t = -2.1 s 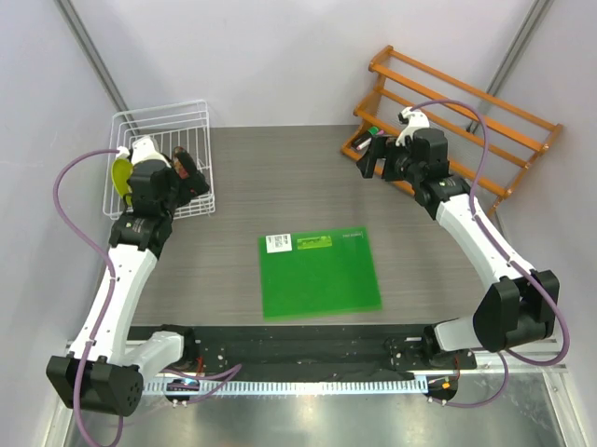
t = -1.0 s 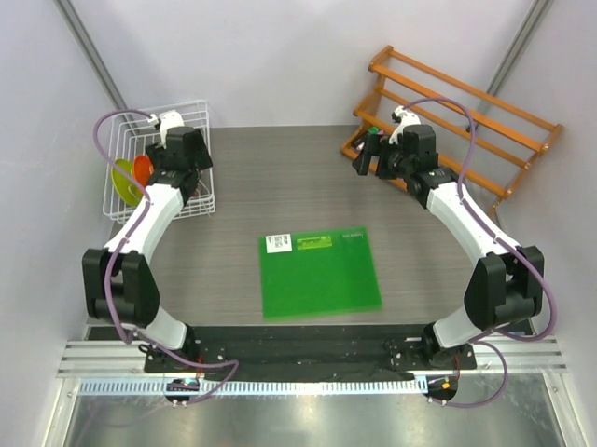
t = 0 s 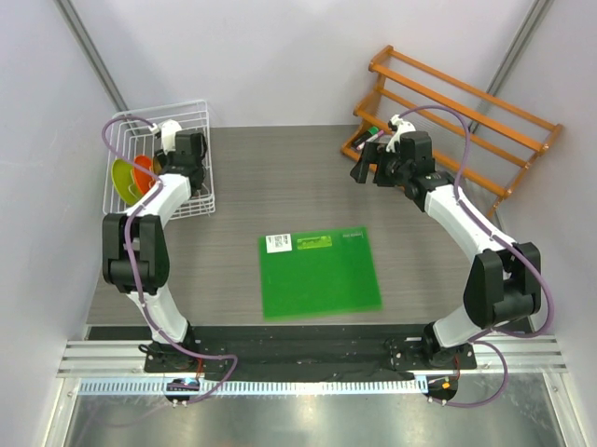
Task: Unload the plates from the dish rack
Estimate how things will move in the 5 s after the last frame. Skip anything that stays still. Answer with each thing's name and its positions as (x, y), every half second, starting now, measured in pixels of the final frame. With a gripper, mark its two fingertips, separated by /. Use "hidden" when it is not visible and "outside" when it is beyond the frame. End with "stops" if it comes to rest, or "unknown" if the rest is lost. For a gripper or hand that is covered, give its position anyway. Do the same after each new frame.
red floral plate: hidden hidden hidden hidden hidden (220, 153) (277, 167) (300, 174) (304, 179) (308, 185) (315, 184)
robot's left gripper: (171, 173)/(183, 167) (174, 172)/(176, 171) (176, 174)/(176, 174) (166, 170)/(167, 170) (158, 163)/(158, 163) (206, 155)/(206, 155) (260, 171)/(261, 171) (282, 179)/(282, 179) (285, 181)/(286, 181) (279, 191)/(292, 184) (217, 173)/(247, 165)
robot's right gripper: (352, 173)/(379, 175) (351, 174)/(377, 176) (350, 175)/(377, 177) (349, 175)/(375, 177) (349, 177)/(375, 179) (338, 171)/(361, 174) (319, 181)/(338, 185) (318, 184)/(326, 185) (321, 187)/(321, 187) (324, 192)/(325, 192) (335, 189)/(335, 189)

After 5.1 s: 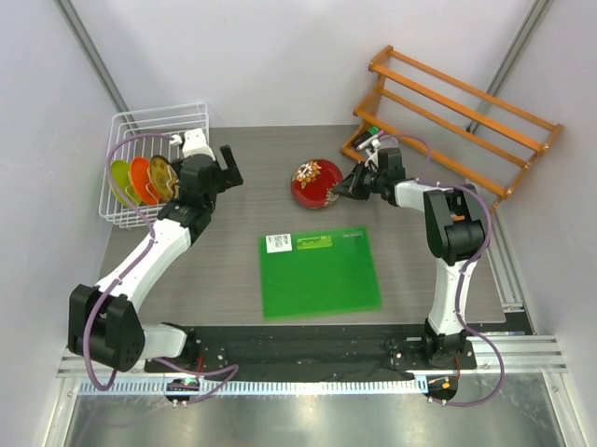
yellow patterned plate: (163, 178) (163, 178) hidden hidden hidden (163, 178) (163, 176) (165, 166) (196, 157) (267, 177) (288, 181)
robot's left gripper: (203, 174)/(234, 166) (166, 178)/(198, 166) (159, 183)/(190, 170) (150, 186)/(179, 172) (144, 183)/(170, 169) (150, 180)/(160, 174) (158, 178)/(158, 177) (145, 165)/(146, 164) (182, 156)/(182, 156) (257, 180)/(257, 180) (276, 182)/(276, 182)
robot's right gripper: (334, 191)/(334, 191) (333, 198)/(334, 198) (331, 197)/(342, 203) (354, 182)/(370, 186) (356, 180)/(373, 184) (355, 186)/(371, 190) (354, 188)/(369, 191) (353, 189)/(369, 192) (340, 182)/(356, 184) (310, 181)/(322, 183) (306, 188)/(310, 189)

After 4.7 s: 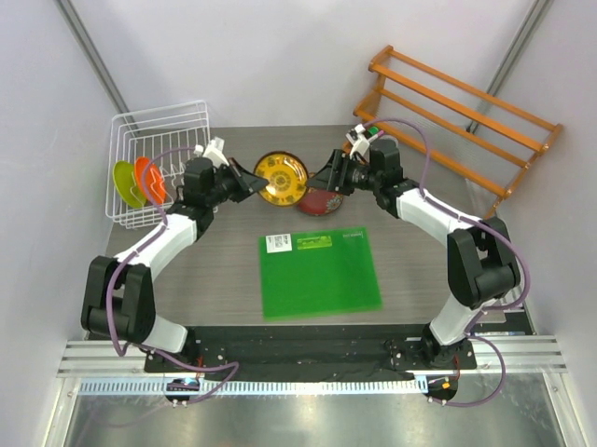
yellow patterned plate: (281, 179) (292, 183) (319, 182) (325, 186) (321, 190) (322, 193) (327, 196) stops
robot's left gripper: (266, 181)/(267, 181) (274, 186)/(278, 183) (226, 185)/(249, 177) (174, 185)/(208, 174) (168, 190)/(201, 179) (162, 190)/(195, 178) (152, 194)/(183, 180) (131, 194)/(160, 177) (134, 185)/(158, 171) (140, 184)/(148, 179) (143, 183)/(144, 182)
robot's right gripper: (307, 183)/(318, 186) (308, 189)/(309, 189) (343, 185)/(344, 185) (341, 195)/(341, 195) (332, 192)/(342, 197) (328, 198)/(341, 201) (345, 193)/(363, 196) (348, 191)/(366, 193) (344, 194)/(361, 197) stops

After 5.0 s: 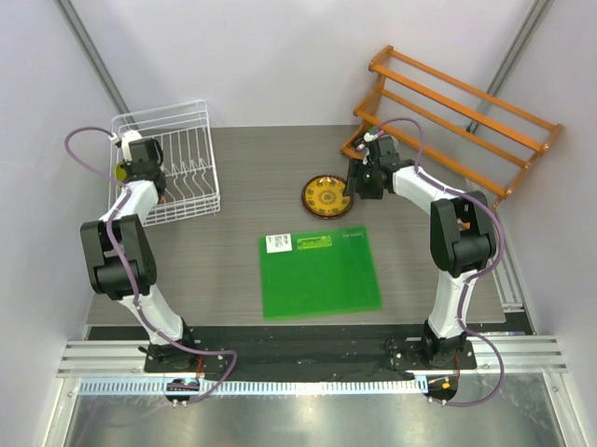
orange plate: (148, 178) (143, 150) (223, 171) (274, 183) (296, 188) (320, 186) (332, 187) (333, 194) stops
robot's left gripper: (141, 182)/(142, 181) (132, 158)/(133, 157) (224, 181)/(224, 181) (269, 188)/(270, 187) (276, 195)/(281, 193) (222, 188)/(248, 181) (181, 185)/(214, 174) (171, 190)/(205, 177) (159, 193)/(191, 178) (124, 201)/(152, 182) (118, 194)/(144, 176)
robot's right gripper: (344, 194)/(361, 197) (346, 186)/(364, 189) (319, 185)/(334, 187) (303, 186)/(314, 189) (305, 190)/(305, 190) (344, 184)/(345, 184) (341, 191)/(343, 192) (335, 190)/(353, 196) (348, 195)/(372, 198) (352, 186)/(377, 189) (346, 193)/(368, 195)

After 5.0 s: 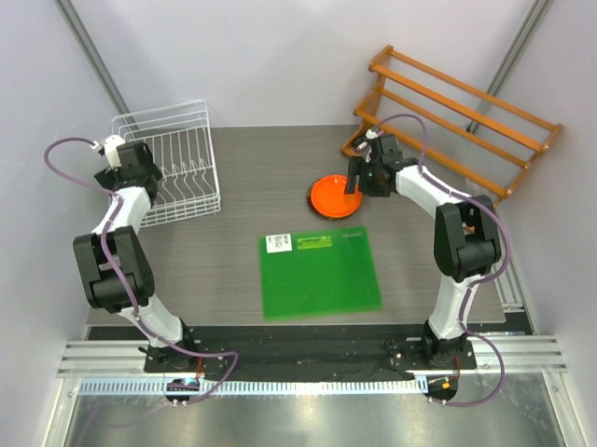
lime green plate: hidden hidden (132, 184) (133, 183) (132, 182) hidden (128, 156) (176, 163) (220, 178) (234, 181) (255, 187)
robot's left gripper: (119, 194)/(144, 176) (120, 195)/(137, 182) (116, 192)/(130, 181) (119, 190)/(125, 185) (120, 188)/(125, 185) (115, 181)/(118, 179) (114, 165)/(114, 164) (170, 166)/(170, 166) (210, 187)/(211, 186) (223, 189)/(224, 188) (242, 191)/(243, 190)
robot's right gripper: (346, 192)/(368, 194) (345, 197)/(365, 199) (344, 197)/(365, 200) (343, 200)/(363, 203) (343, 200)/(363, 203) (343, 200)/(363, 203) (347, 186)/(369, 189) (344, 179)/(367, 181) (331, 185)/(352, 188) (322, 187)/(342, 189) (306, 194)/(324, 197)

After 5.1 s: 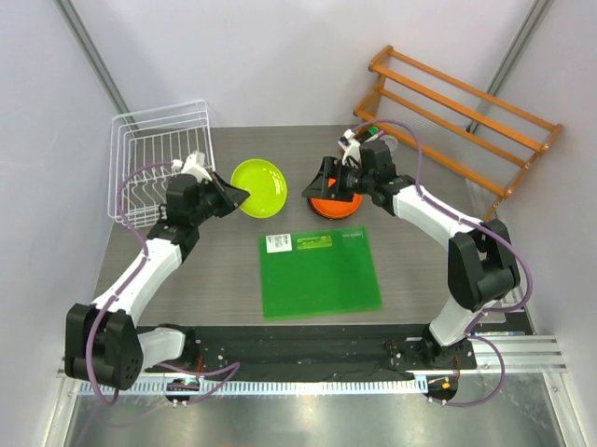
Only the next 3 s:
lime green plate: (258, 188) (277, 190) (286, 188) (332, 177) (335, 183) (336, 188) (337, 191)
robot's left gripper: (247, 193)/(247, 193) (266, 194)/(267, 194) (260, 200)/(276, 193) (223, 197)/(252, 189) (213, 203)/(243, 195) (208, 206)/(239, 198) (200, 205)/(231, 196)
robot's right gripper: (303, 194)/(320, 197) (295, 197)/(308, 199) (307, 193)/(307, 193) (349, 186)/(349, 187) (350, 191)/(354, 192) (350, 195)/(364, 198) (369, 186)/(390, 190)

